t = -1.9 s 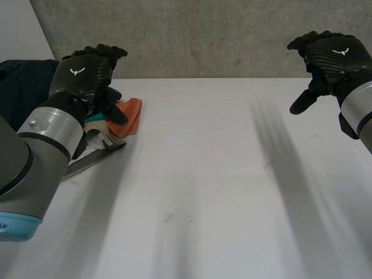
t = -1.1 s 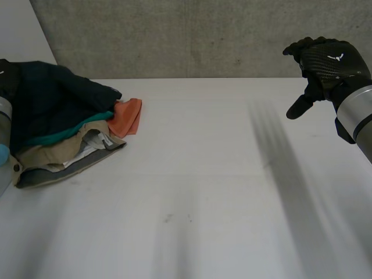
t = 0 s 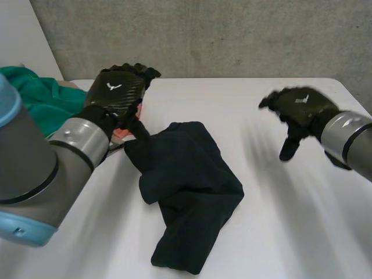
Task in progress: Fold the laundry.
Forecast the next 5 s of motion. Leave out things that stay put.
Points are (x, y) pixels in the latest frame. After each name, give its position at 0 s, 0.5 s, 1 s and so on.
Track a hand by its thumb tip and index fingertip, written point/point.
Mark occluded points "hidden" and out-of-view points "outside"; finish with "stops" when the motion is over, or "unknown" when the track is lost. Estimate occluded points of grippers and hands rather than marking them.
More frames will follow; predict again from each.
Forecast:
dark navy shorts: (186, 192) (186, 192) (176, 168) (172, 142) (176, 133) (187, 87) (205, 115) (206, 169) (203, 180) (203, 180) (205, 144)
left robot hand: (145, 138)/(159, 74) (130, 164)/(150, 121) (142, 89)/(154, 63) (150, 30)/(157, 15) (162, 30)/(171, 12) (140, 13)/(148, 5) (139, 71)/(148, 59) (132, 137)/(145, 102) (127, 173)/(137, 130) (134, 186)/(140, 160) (128, 116)/(133, 100)
right robot hand: (284, 158)/(261, 106) (228, 212)/(212, 169) (212, 209)/(193, 160) (227, 175)/(208, 121) (223, 145)/(195, 120) (219, 87)/(199, 77) (249, 117)/(237, 101) (266, 151)/(240, 117) (242, 149)/(217, 119) (211, 163)/(197, 149) (219, 105)/(209, 91)

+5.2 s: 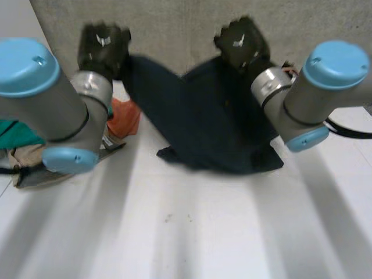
dark navy shorts: (206, 119) (203, 156) (192, 73) (185, 111) (179, 138) (176, 147) (175, 151) (191, 137) (204, 122) (213, 115) (229, 121)
left robot hand: (123, 70)/(128, 53) (139, 135)/(146, 119) outside outside (222, 161)/(236, 146) (218, 169)/(234, 154) (215, 170)/(230, 156) (195, 153)/(207, 139) (176, 115)/(186, 99) (167, 87)/(176, 70) (169, 131)/(178, 117)
right robot hand: (228, 64)/(218, 47) (250, 148)/(237, 122) outside outside (245, 128)/(213, 84) (247, 126)/(214, 84) (231, 149)/(205, 112) (243, 120)/(228, 94) (264, 85)/(254, 67) (269, 87)/(259, 71) (262, 128)/(252, 114)

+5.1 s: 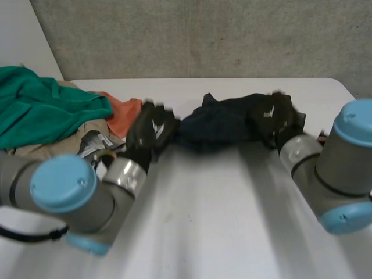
dark navy shorts: (233, 122) (224, 148) (221, 146) (223, 150) (228, 155) (232, 159) (229, 147) (219, 114) (219, 107) (202, 32) (212, 77)
left robot hand: (170, 139)/(178, 127) (155, 183)/(176, 133) (153, 186)/(166, 158) (161, 185)/(170, 164) (161, 171)/(168, 150) (159, 158)/(164, 136) (146, 136)/(154, 113) (114, 60)/(127, 36) (154, 70)/(162, 53) outside outside
right robot hand: (260, 137)/(250, 122) (255, 169)/(245, 151) (254, 144)/(243, 125) (260, 149)/(236, 117) (264, 195)/(246, 152) (268, 229)/(260, 184) (289, 167)/(283, 145) (332, 61)/(320, 37) (283, 73)/(274, 57) outside outside

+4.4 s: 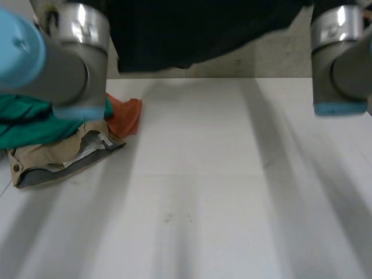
dark navy shorts: (201, 23) (210, 68) (219, 113) (225, 148) (221, 148) (237, 152) (252, 159) (224, 163) stops
left robot hand: outside outside outside (180, 106)/(189, 87) (168, 119)/(180, 77) (157, 135)/(172, 82) (152, 138)/(168, 81) (164, 125)/(178, 69) (206, 132)/(222, 94) (200, 131)/(219, 79) (196, 135)/(219, 71)
right robot hand: outside outside outside (278, 123)/(271, 107) (280, 147)/(272, 117) (308, 151)/(299, 125) (306, 141)/(297, 126) (198, 162)/(189, 144) (260, 147)/(249, 103) (266, 150)/(259, 104) (272, 150)/(269, 106)

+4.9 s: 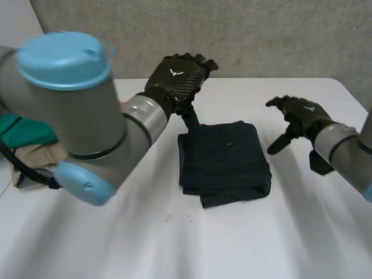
dark navy shorts: (224, 163) (233, 152) (242, 142) (285, 133) (316, 131) (335, 135) (348, 134) (354, 129) (356, 127) stops
left robot hand: (195, 130)/(216, 67) (201, 152)/(230, 85) (207, 174)/(244, 104) (209, 176)/(251, 108) (210, 177)/(253, 111) (211, 180)/(253, 117) (211, 183)/(253, 121) (210, 186)/(253, 122) (209, 185)/(252, 121) (161, 136)/(191, 71) (49, 116)/(63, 78)
right robot hand: (271, 151)/(268, 105) (277, 147)/(273, 112) (284, 143)/(279, 119) (324, 135)/(320, 117) outside outside outside outside outside outside (257, 173)/(226, 125)

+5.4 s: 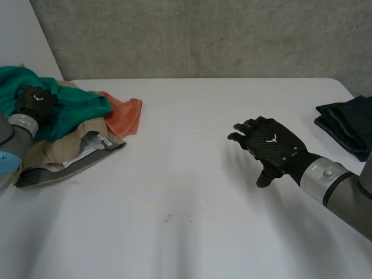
green towel: (44, 106) (119, 96) (201, 157) (234, 181) (234, 181) (235, 183) (233, 190) (229, 193) (226, 176) (215, 172) (204, 168)
left robot hand: (46, 121)/(56, 102) (125, 70)/(135, 45) (154, 137)/(170, 92) (154, 169)/(169, 120) (135, 177)/(144, 137) (141, 163)/(148, 139) (141, 131)/(147, 116) (148, 78)/(157, 60) (167, 43)/(180, 20) (155, 38)/(167, 15) (142, 33)/(153, 11)
right robot hand: (260, 184)/(230, 137) (285, 149)/(262, 99) (289, 173)/(260, 126) (288, 189)/(257, 146) (284, 198)/(252, 162) (288, 193)/(260, 164) (295, 198)/(262, 167) (270, 192)/(236, 153) (206, 156)/(191, 126) (202, 165)/(186, 134) (199, 174)/(180, 141)

